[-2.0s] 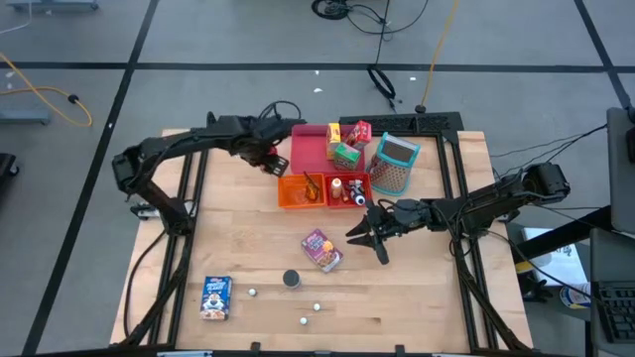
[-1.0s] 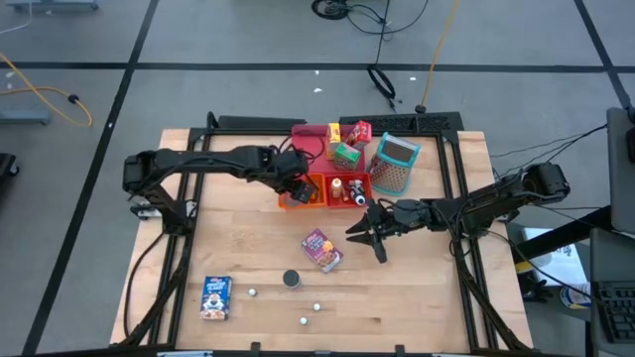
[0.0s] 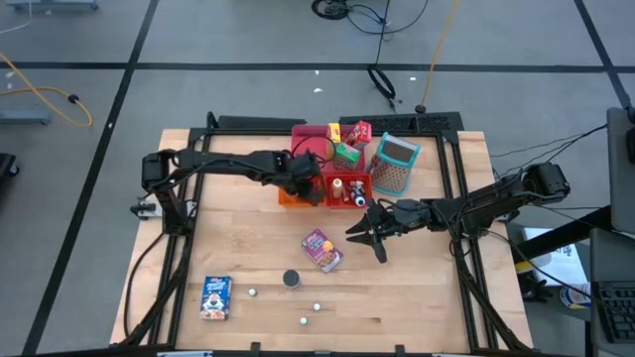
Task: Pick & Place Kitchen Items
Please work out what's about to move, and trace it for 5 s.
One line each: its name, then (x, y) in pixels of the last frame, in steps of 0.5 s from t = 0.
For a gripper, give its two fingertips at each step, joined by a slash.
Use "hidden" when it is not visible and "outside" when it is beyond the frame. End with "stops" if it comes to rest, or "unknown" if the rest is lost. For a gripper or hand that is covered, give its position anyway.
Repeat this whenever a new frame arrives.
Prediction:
robot's left gripper: (303, 188)/(307, 191) (298, 190)/(302, 193) (297, 199)/(301, 204) stops
robot's right gripper: (346, 239)/(346, 233) (347, 239)/(346, 233) (347, 246)/(347, 241) (337, 252)/(338, 248) (332, 253)/(333, 249) (335, 250)/(335, 246) (333, 248)/(334, 244) (329, 250)/(330, 246) (332, 250)/(333, 249) (333, 248)/(333, 248) (338, 246)/(338, 246)

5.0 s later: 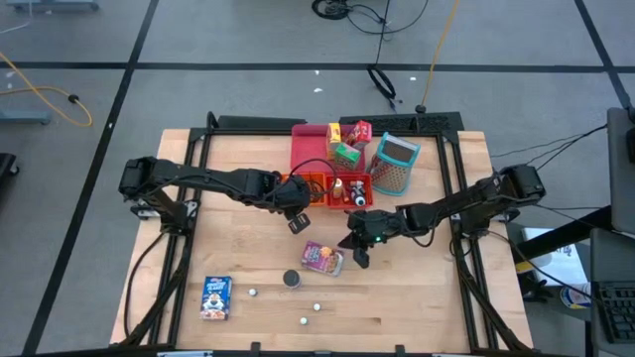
purple cereal box: (322, 259) (322, 259) (322, 259) (318, 263) (317, 266) (323, 254) (333, 222) (341, 191) (341, 174) (339, 166) (336, 163)
robot's left gripper: (297, 201)/(300, 206) (297, 201)/(301, 206) (297, 201)/(301, 206) (297, 201)/(301, 206) (297, 201)/(301, 206) (302, 200)/(305, 205) (299, 175)/(303, 180) (311, 179)/(313, 185) (316, 179)/(317, 184) (312, 168)/(315, 173) (310, 160)/(316, 171)
robot's right gripper: (338, 246)/(338, 246) (334, 252)/(335, 244) (331, 254)/(333, 244) (323, 262)/(323, 253) (324, 260)/(324, 260) (329, 247)/(329, 247) (343, 217)/(343, 217) (353, 184)/(353, 184) (353, 168)/(353, 168) (351, 163)/(351, 163) (350, 161)/(350, 161)

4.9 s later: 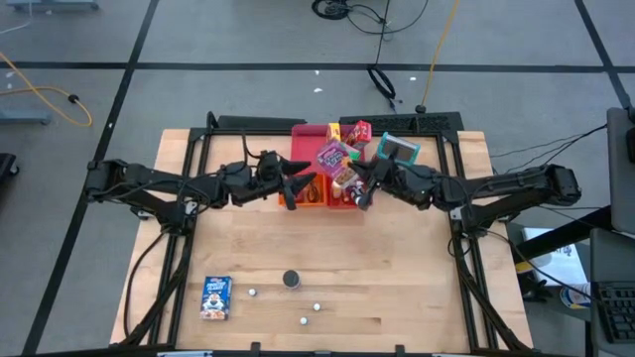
purple cereal box: (337, 164) (329, 162) (326, 163) (324, 151) (317, 137) (310, 133) (312, 135) (316, 135) (315, 132) (308, 136) (305, 138)
robot's left gripper: (311, 162)/(316, 173) (309, 154)/(316, 166) (314, 149)/(320, 160) (315, 145)/(317, 148) (305, 127)/(307, 129) (299, 126)/(302, 128) (307, 129)/(309, 132) (314, 129)/(316, 132) (310, 125)/(313, 127) (307, 121)/(316, 130) (305, 117)/(314, 127)
robot's right gripper: (350, 162)/(350, 162) (342, 159)/(342, 159) (339, 161)/(339, 161) (340, 158)/(340, 157) (347, 163)/(351, 156) (347, 171)/(351, 164) (346, 176)/(350, 169) stops

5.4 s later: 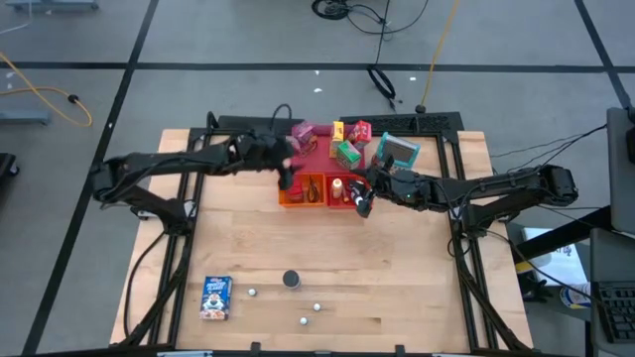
spice jar with dark lid: (292, 280) (292, 280) (292, 280) (292, 280) (295, 285) (293, 283) (293, 283) (293, 283) (295, 273) (283, 229) (274, 197)
robot's left gripper: (300, 152)/(304, 166) (300, 209)/(298, 223) (291, 249)/(288, 263) (287, 261)/(284, 277) (291, 266)/(288, 286) (291, 269)/(287, 290) (294, 273)/(290, 293) (301, 275)/(298, 291) (302, 267)/(300, 281) (283, 215)/(287, 229) (275, 186)/(282, 198)

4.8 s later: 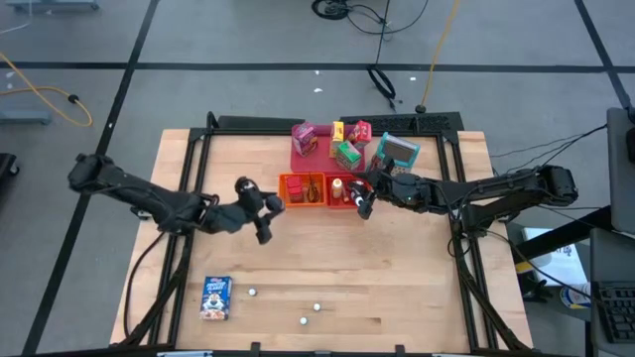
spice jar with dark lid: (275, 204) (272, 186) (277, 182) (286, 181) (291, 182) (287, 183) stops
robot's left gripper: (278, 195)/(284, 208) (273, 179)/(281, 190) (275, 174)/(283, 185) (288, 172)/(295, 182) (291, 172)/(299, 184) (291, 170)/(301, 187) (289, 181)/(295, 200) (289, 218)/(289, 240) (286, 225)/(286, 248) stops
robot's right gripper: (348, 180)/(351, 174) (348, 180)/(351, 174) (348, 180)/(351, 174) (348, 180)/(351, 174) (348, 180)/(351, 174) (348, 180)/(351, 174) (342, 205)/(343, 198) (336, 252)/(335, 245) (332, 289)/(329, 282) (325, 309)/(323, 302) (321, 315)/(318, 308)

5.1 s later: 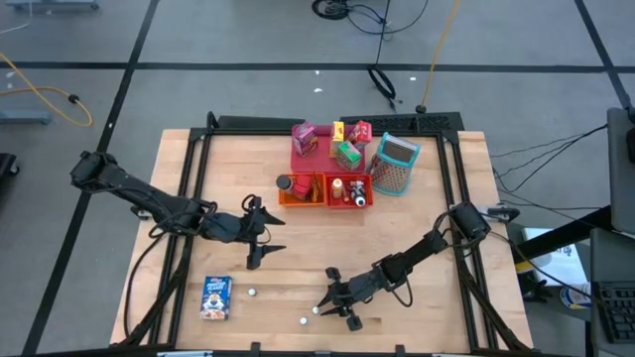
small white-capped bottle: (316, 310) (316, 309) (315, 311) (315, 307) (323, 274) (342, 226) (349, 198) (352, 182) stops
robot's left gripper: (286, 224)/(286, 247) (286, 224)/(286, 247) (286, 224)/(286, 247) (286, 224)/(286, 247) (286, 224)/(286, 247) (286, 222)/(286, 244) (285, 220)/(287, 243) (285, 220)/(287, 243) (285, 220)/(287, 243) (285, 221)/(287, 243) (283, 258)/(277, 281)
robot's right gripper: (321, 315)/(318, 308) (320, 312)/(317, 303) (315, 319)/(312, 309) (312, 317)/(310, 312) (317, 281)/(316, 276) (337, 227)/(338, 223) (342, 195)/(344, 191) (346, 181)/(348, 176) (346, 179)/(349, 175) (344, 180)/(350, 172) (340, 186)/(345, 178)

